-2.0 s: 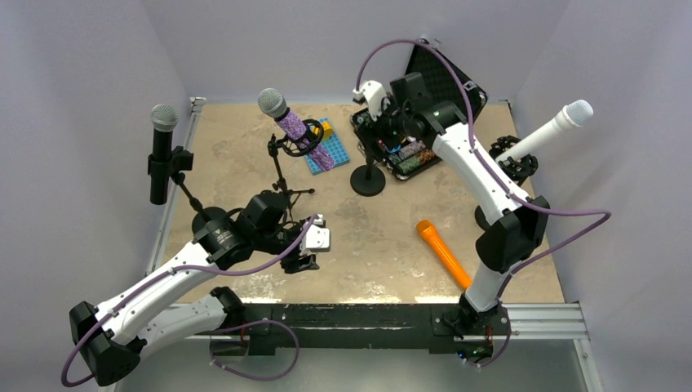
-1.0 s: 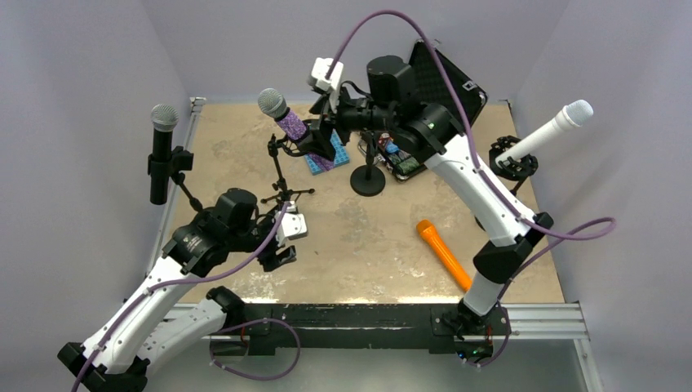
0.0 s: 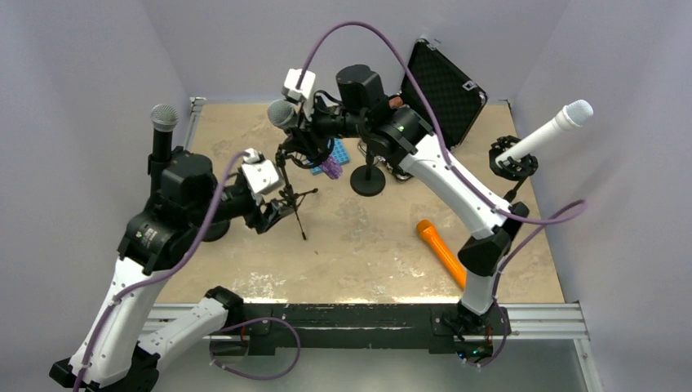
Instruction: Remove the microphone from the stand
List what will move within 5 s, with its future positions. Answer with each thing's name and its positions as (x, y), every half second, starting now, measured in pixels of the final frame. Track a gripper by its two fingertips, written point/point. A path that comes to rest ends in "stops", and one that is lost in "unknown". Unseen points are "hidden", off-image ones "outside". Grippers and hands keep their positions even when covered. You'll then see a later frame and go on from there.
purple glitter microphone: (305, 140) (346, 165) (355, 184) (355, 183) (341, 176) (325, 174) (341, 142) (359, 105) (355, 86) (352, 104) (358, 90)
black tripod stand with shock mount: (295, 182) (338, 225) (343, 229) (342, 225) (343, 219) (344, 217) stops
robot's left gripper: (280, 183)/(293, 209) (292, 179)/(299, 212) (334, 171)/(338, 190) (347, 183)/(347, 190) (348, 180)/(349, 184) (348, 178)/(349, 182) (346, 174)/(349, 183) (336, 147)/(341, 176) (347, 134)/(350, 164) (352, 144)/(348, 175) (349, 125)/(352, 154)
robot's right gripper: (283, 144)/(288, 128) (327, 178)/(323, 161) (339, 200)/(332, 182) (339, 198)/(332, 180) (326, 194)/(318, 176) (301, 196)/(289, 174) (305, 124)/(308, 96) (341, 88)/(355, 73) (318, 69)/(328, 52) (317, 109)/(319, 88) (324, 77)/(334, 61)

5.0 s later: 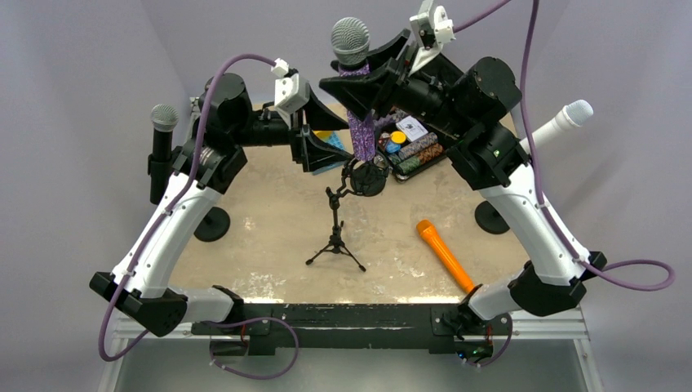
purple glitter microphone: (358, 90) (357, 92) (346, 100) (342, 107) (343, 111) (345, 123) (345, 128) (337, 134) (342, 125) (343, 130) (345, 123)
robot's left gripper: (349, 126)/(352, 154) (355, 126)/(358, 158) (360, 130)/(361, 163) (364, 147)/(363, 161) (363, 150)/(362, 164) (356, 156)/(356, 171) (354, 154)/(355, 177) (359, 139)/(359, 169) (360, 143)/(359, 160) (357, 148)/(357, 164) (355, 142)/(355, 163)
robot's right gripper: (321, 79)/(331, 62) (326, 74)/(340, 62) (312, 88)/(322, 71) (304, 105)/(309, 86) (307, 107)/(316, 79) (326, 121)/(334, 98) (329, 135)/(333, 116) (321, 136)/(323, 117) (325, 126)/(327, 107) (333, 140)/(338, 111) (332, 141)/(335, 124)

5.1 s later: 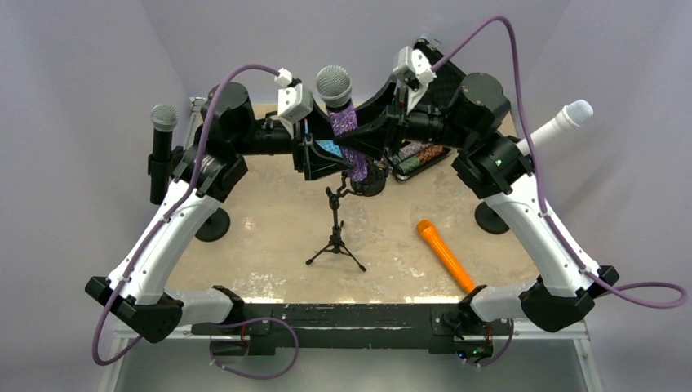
purple glitter microphone: (345, 122) (381, 159) (422, 201) (456, 235) (455, 240) stops
black tripod stand with shock mount: (344, 212) (344, 212) (344, 212) (344, 212) (344, 212) (344, 212) (344, 212) (344, 212) (344, 212) (342, 207) (328, 208)
robot's left gripper: (351, 135)/(354, 163) (338, 130)/(345, 161) (337, 127)/(344, 157) (332, 128)/(340, 159) (332, 128)/(340, 160) (331, 138)/(337, 169) (307, 193)/(312, 224) (322, 204)/(329, 227) (333, 196)/(340, 217) (325, 188)/(336, 207) (323, 188)/(328, 198)
robot's right gripper: (336, 135)/(340, 118) (410, 116)/(423, 102) (431, 220)/(442, 211) (448, 236)/(458, 227) (448, 243)/(458, 235) (448, 245)/(459, 235) (443, 227)/(457, 216) (403, 187)/(412, 166) (347, 135)/(356, 121) (347, 137)/(356, 127) (357, 159)/(365, 149)

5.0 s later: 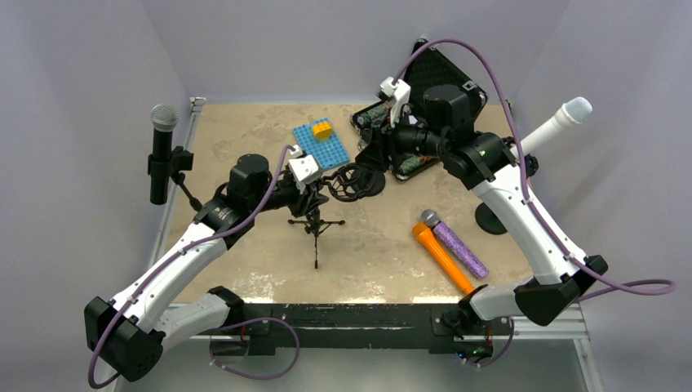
black tripod stand with shock mount: (328, 208) (333, 216) (342, 226) (348, 236) (349, 238) (349, 238) (349, 238) (349, 238) (350, 239) (355, 244) (358, 248)
robot's left gripper: (322, 187)/(328, 197) (333, 199)/(335, 206) (343, 208)/(343, 215) (332, 196)/(334, 220) (310, 221)/(312, 240) (327, 230)/(326, 244) (335, 230)/(334, 239) (332, 231)/(330, 242) (332, 235)/(332, 242) (335, 244)/(336, 249) (339, 252)/(340, 252)
robot's right gripper: (357, 158)/(366, 148) (367, 164)/(375, 145) (364, 202)/(362, 178) (355, 215)/(351, 189) (390, 223)/(391, 195) (403, 237)/(399, 194) (373, 243)/(361, 204) (369, 241)/(357, 205) (367, 240)/(356, 214) (370, 241)/(362, 222) (376, 245)/(367, 228)

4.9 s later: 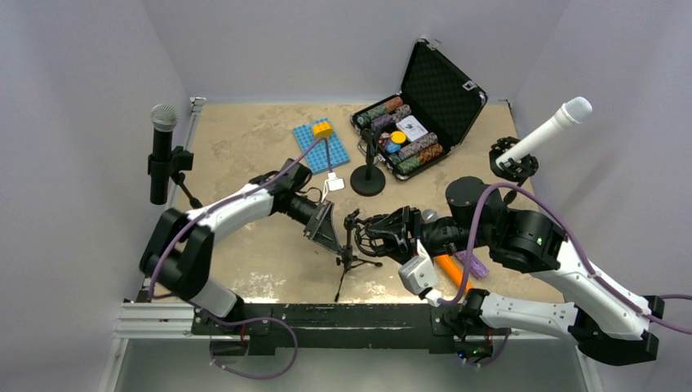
robot's left gripper: (341, 251)/(342, 252) (326, 231)/(330, 248) (330, 231)/(328, 254) (338, 242)/(336, 251) (341, 248)/(340, 254) (337, 264)/(337, 266) (331, 238)/(327, 265) (339, 243)/(331, 267) (341, 246)/(332, 265) (331, 262)/(321, 279) (337, 239)/(330, 262)

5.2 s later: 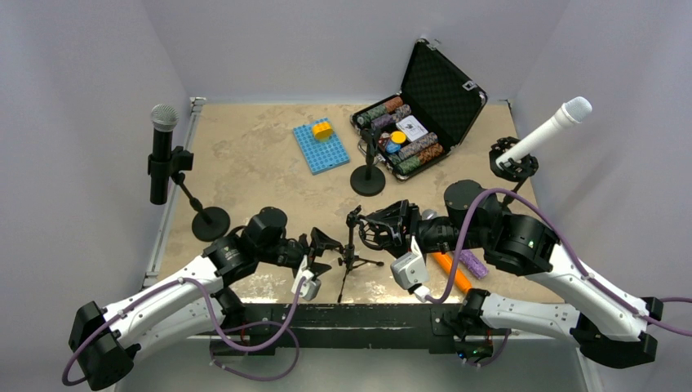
black tripod stand with shock mount: (361, 248) (361, 248) (362, 247) (363, 246) (363, 246) (363, 242) (363, 241) (363, 243) (363, 243) (363, 239) (361, 231)
robot's left gripper: (340, 245)/(331, 266) (338, 251)/(329, 268) (324, 256)/(316, 276) (335, 197)/(338, 231) (360, 204)/(361, 222) (356, 230)/(356, 234) (341, 239)/(340, 261) (340, 224)/(347, 252) (353, 224)/(360, 250) (346, 229)/(349, 243) (343, 221)/(345, 235)
robot's right gripper: (373, 237)/(365, 218) (374, 239)/(366, 220) (376, 242)/(365, 216) (383, 246)/(372, 216) (381, 243)/(371, 217) (380, 249)/(369, 225) (378, 262)/(366, 234) (376, 254)/(368, 225) (394, 220)/(397, 188) (401, 204)/(409, 173) (406, 201)/(414, 169)

